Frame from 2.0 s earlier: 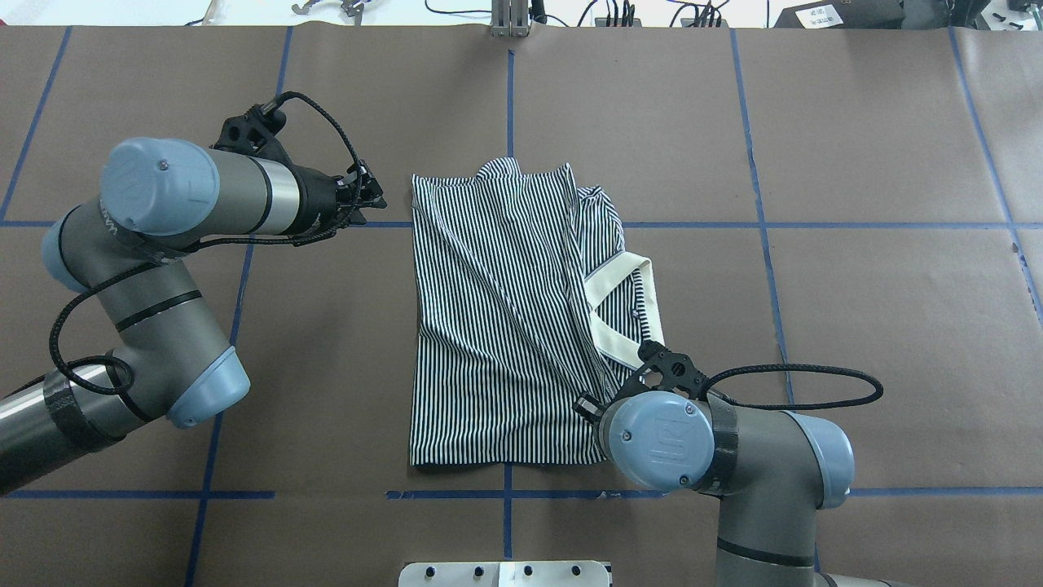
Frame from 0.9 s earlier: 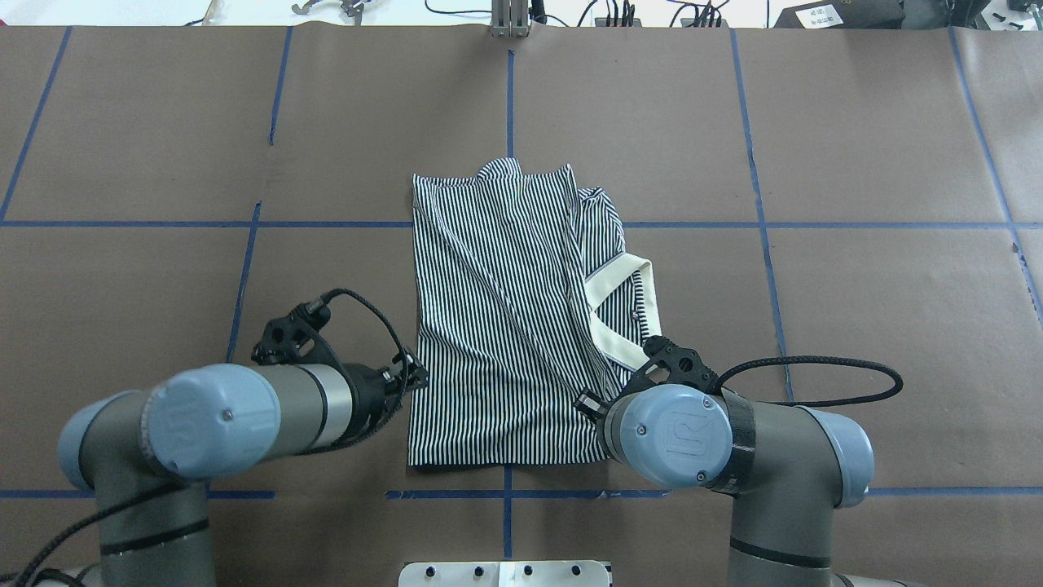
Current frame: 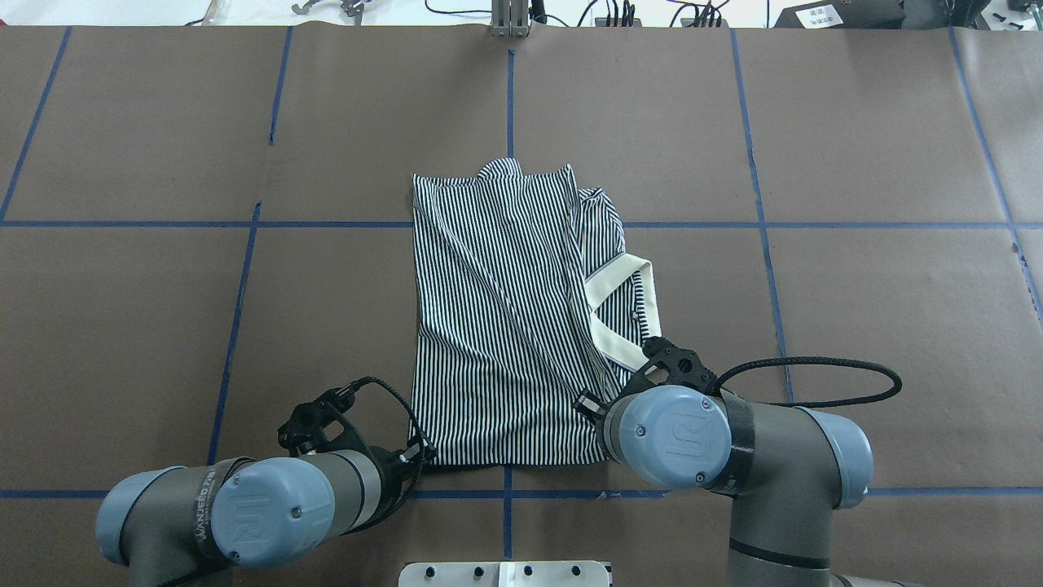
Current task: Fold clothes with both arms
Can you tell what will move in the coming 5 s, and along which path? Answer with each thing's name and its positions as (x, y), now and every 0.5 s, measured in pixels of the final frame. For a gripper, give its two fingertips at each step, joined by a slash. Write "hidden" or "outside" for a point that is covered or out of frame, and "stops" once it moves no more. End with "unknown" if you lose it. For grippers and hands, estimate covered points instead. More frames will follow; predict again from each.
striped shirt with white collar: (521, 320) (521, 320) (521, 320) (521, 320) (523, 323) (523, 338) (524, 319) (520, 295) (515, 279) (513, 271) (513, 271)
robot's left gripper: (399, 478)/(426, 456) (398, 470)/(425, 449) (403, 467)/(428, 447) (414, 458)/(432, 444) (430, 446)/(431, 445) (423, 462)/(424, 461) (420, 384)/(422, 383) (410, 283)/(411, 282) (398, 199)/(409, 191) (373, 170)/(396, 156) (430, 217)/(430, 216)
robot's right gripper: (609, 427)/(612, 428) (609, 427)/(612, 429) (610, 427)/(612, 429) (611, 426)/(613, 428) (614, 426)/(616, 427) (630, 433)/(633, 435) (608, 336)/(610, 338) (578, 241)/(580, 243) (559, 184)/(567, 191) (580, 122)/(618, 157) (599, 132)/(645, 171)

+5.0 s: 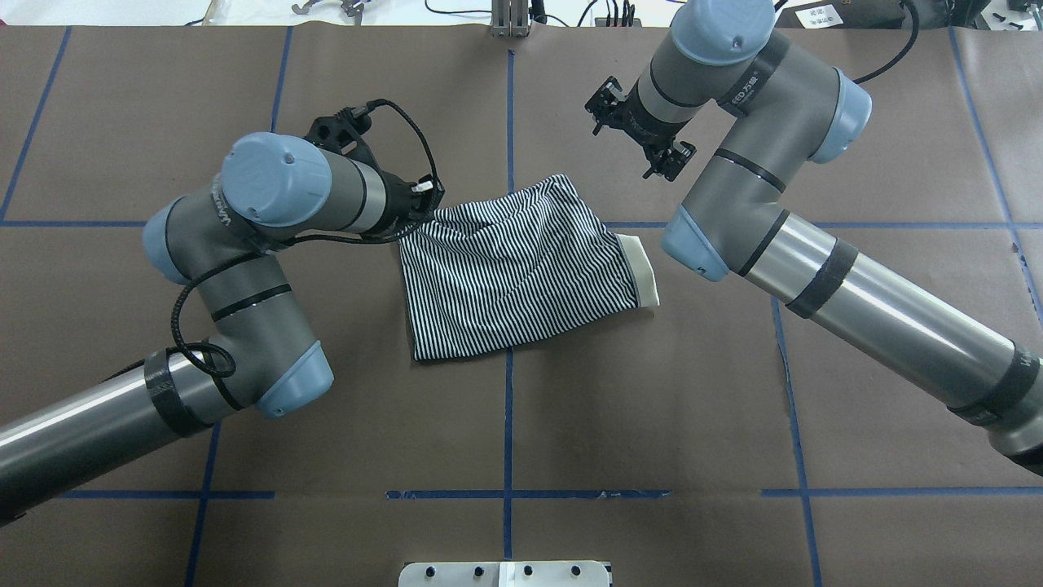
robot's left gripper: (431, 217)/(431, 217) (469, 264)/(470, 264) (476, 241)/(476, 241) (452, 169)/(452, 169) (422, 155)/(422, 155) (379, 177)/(379, 177) (378, 178)/(378, 178) (377, 179)/(377, 179) (359, 189)/(359, 189) (279, 211)/(280, 211) (77, 186)/(77, 186)
robot's right gripper: (599, 132)/(645, 171) (592, 132)/(639, 172) (592, 146)/(640, 185) (586, 163)/(633, 200) (559, 194)/(606, 229) (526, 226)/(553, 246) (518, 240)/(518, 240) (512, 207)/(512, 207) (556, 136)/(556, 136) (693, 126)/(693, 126) (904, 144)/(904, 144)

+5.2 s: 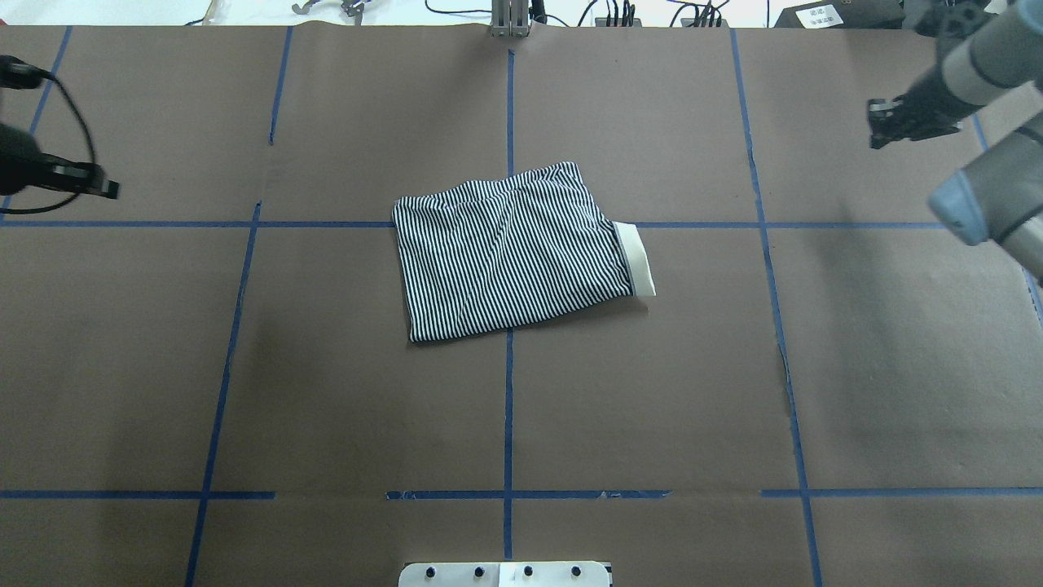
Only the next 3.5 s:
robot's right gripper: (968, 150)/(968, 150) outside outside outside outside outside outside outside

